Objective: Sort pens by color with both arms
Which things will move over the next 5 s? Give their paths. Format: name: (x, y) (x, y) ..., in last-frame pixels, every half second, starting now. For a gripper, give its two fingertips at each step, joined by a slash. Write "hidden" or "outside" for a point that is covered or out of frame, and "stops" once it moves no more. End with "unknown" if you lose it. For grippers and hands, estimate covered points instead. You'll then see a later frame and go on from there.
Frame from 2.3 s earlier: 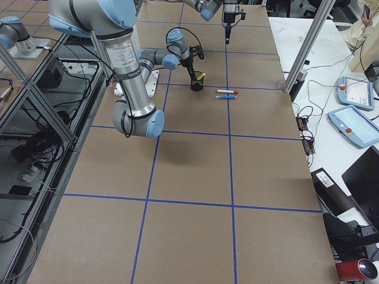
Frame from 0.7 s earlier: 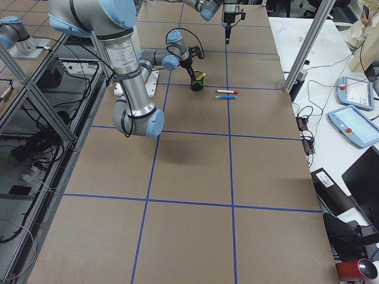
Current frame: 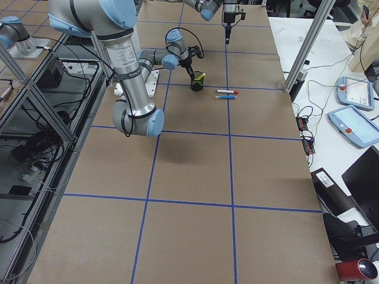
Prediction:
green highlighter pen: (198, 82) (198, 82) (199, 80) (200, 77) (203, 74) (208, 70) (214, 66) (224, 69) (235, 73) (237, 77) (232, 81)
robot's right gripper: (192, 76)/(194, 79) (193, 76)/(193, 78) (192, 75)/(193, 77) (194, 73)/(195, 75) (199, 69)/(200, 71) (203, 64)/(204, 66) (210, 61)/(211, 63) (224, 60)/(224, 62) (235, 65)/(235, 67) (234, 71)/(234, 73) (231, 71)/(231, 73)

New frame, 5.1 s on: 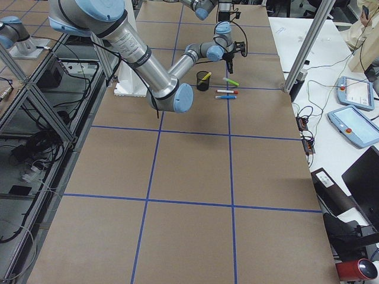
robot's left gripper: (222, 44)/(221, 44) (219, 48)/(218, 49) (214, 57)/(214, 58) (212, 64)/(212, 65) (213, 67)/(213, 68) (208, 66)/(209, 68) (206, 62)/(207, 65) (208, 65)/(209, 69) (209, 68)/(209, 72) (210, 69)/(210, 73) (211, 70)/(211, 75)
robot's right gripper: (231, 70)/(231, 73) (231, 68)/(231, 77) (234, 78)/(234, 89) (239, 84)/(237, 95) (243, 90)/(240, 101) stops

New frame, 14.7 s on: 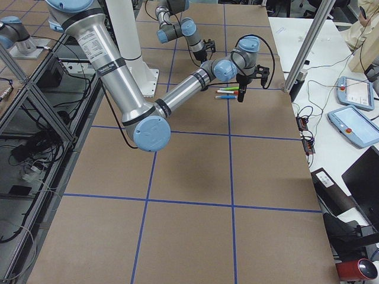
robot's left gripper: (209, 73)/(209, 75) (209, 73)/(209, 75) (209, 70)/(209, 72) (212, 60)/(212, 62) (225, 51)/(225, 53) (239, 55)/(239, 57) (242, 62)/(243, 63) (241, 66)/(241, 67) (238, 69)/(239, 70) (237, 71)/(237, 72) (234, 73)/(234, 75)

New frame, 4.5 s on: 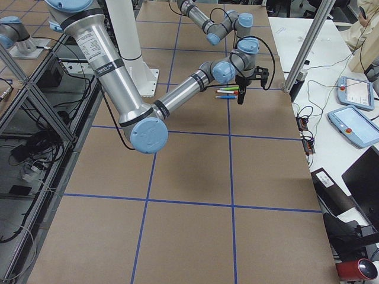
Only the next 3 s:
robot's left gripper: (237, 71)/(237, 72) (234, 73)/(234, 75) (234, 72)/(235, 75) (245, 49)/(246, 52) (249, 21)/(249, 23) outside/(237, 3) outside
robot's right gripper: (242, 89)/(240, 103) (242, 93)/(242, 107) (243, 93)/(243, 107) (250, 100)/(251, 115) (255, 118)/(259, 135) (251, 137)/(256, 156) (238, 156)/(244, 176)

